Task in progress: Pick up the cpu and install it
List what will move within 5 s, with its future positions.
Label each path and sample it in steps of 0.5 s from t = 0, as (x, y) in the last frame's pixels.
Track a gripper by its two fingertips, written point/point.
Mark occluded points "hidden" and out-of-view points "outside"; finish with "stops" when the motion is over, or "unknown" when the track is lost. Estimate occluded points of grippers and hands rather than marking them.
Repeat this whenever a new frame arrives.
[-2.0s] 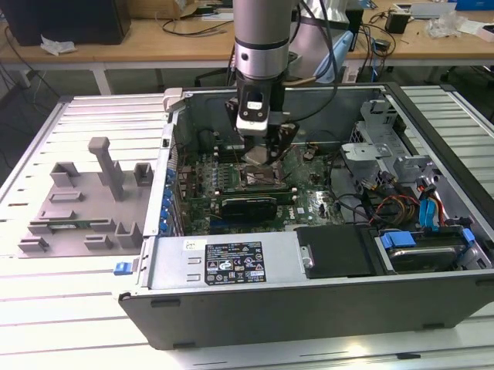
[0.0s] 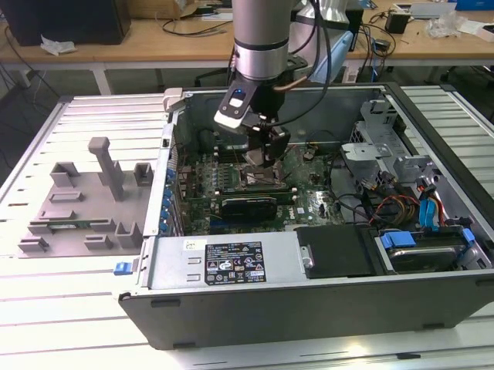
square silver CPU: (258, 156) (258, 157) (258, 157) (258, 157) (258, 157) (258, 158) (257, 162) (256, 165) (257, 166) stops
gripper: (267, 168)/(256, 154) (266, 169)/(257, 154) (265, 169)/(258, 154) (264, 170)/(259, 154) (264, 170)/(260, 154) (263, 171)/(259, 155) (261, 174)/(257, 158) (260, 178)/(257, 162) stops

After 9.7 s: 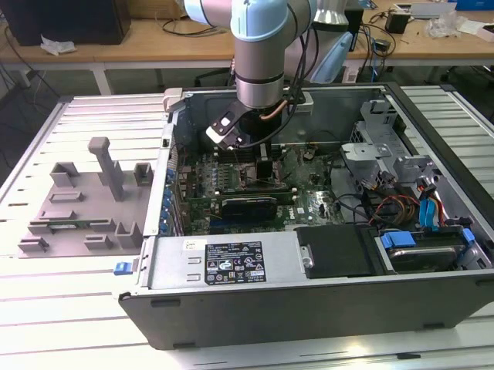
gripper: (262, 185)/(260, 170) (263, 186)/(260, 169) (263, 185)/(260, 167) (263, 181)/(260, 163) (263, 177)/(260, 159) (263, 176)/(260, 160) (262, 171)/(261, 167) (262, 169)/(262, 169) (262, 169)/(262, 169) (262, 169)/(262, 169) (261, 173)/(261, 173)

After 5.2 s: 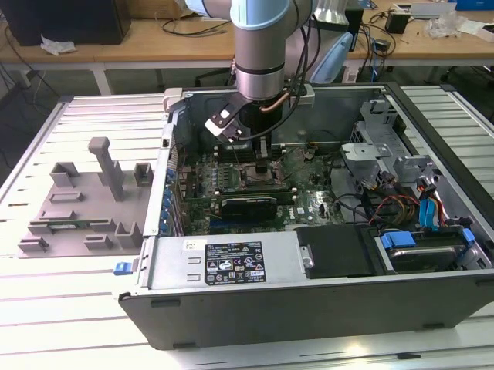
gripper: (261, 173)/(261, 173) (261, 175)/(261, 174) (260, 176)/(260, 175) (260, 176)/(260, 176) (260, 176)/(260, 176) (261, 175)/(261, 175) (261, 173)/(261, 173) (261, 169)/(261, 169) (261, 165)/(261, 165) (261, 160)/(261, 159) (261, 156)/(261, 156)

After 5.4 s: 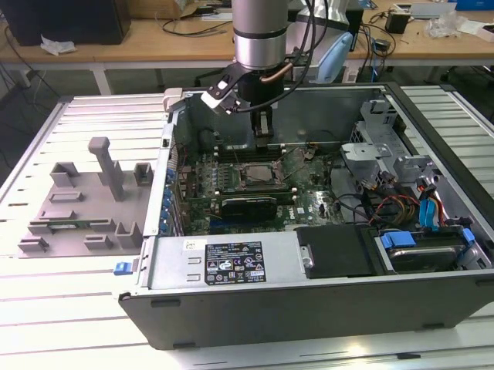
gripper: (262, 155)/(262, 155) (262, 155)/(261, 155) (262, 155)/(262, 155) (262, 155)/(262, 155) (262, 155)/(262, 155) (262, 155)/(262, 155) (262, 153)/(262, 152) (262, 146)/(262, 146) (262, 145)/(262, 145) (264, 145)/(264, 145) (275, 144)/(275, 144)

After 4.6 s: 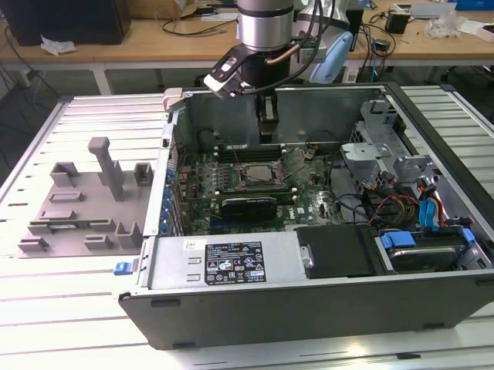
gripper: (267, 145)/(267, 145) (277, 144)/(277, 144) (287, 144)/(287, 144) (294, 144)/(294, 143) (295, 143)/(295, 143) (299, 144)/(299, 144) (308, 146)/(308, 145) (310, 149)/(310, 149) (312, 154)/(312, 154) (311, 157)/(311, 157) (310, 159)/(310, 159)

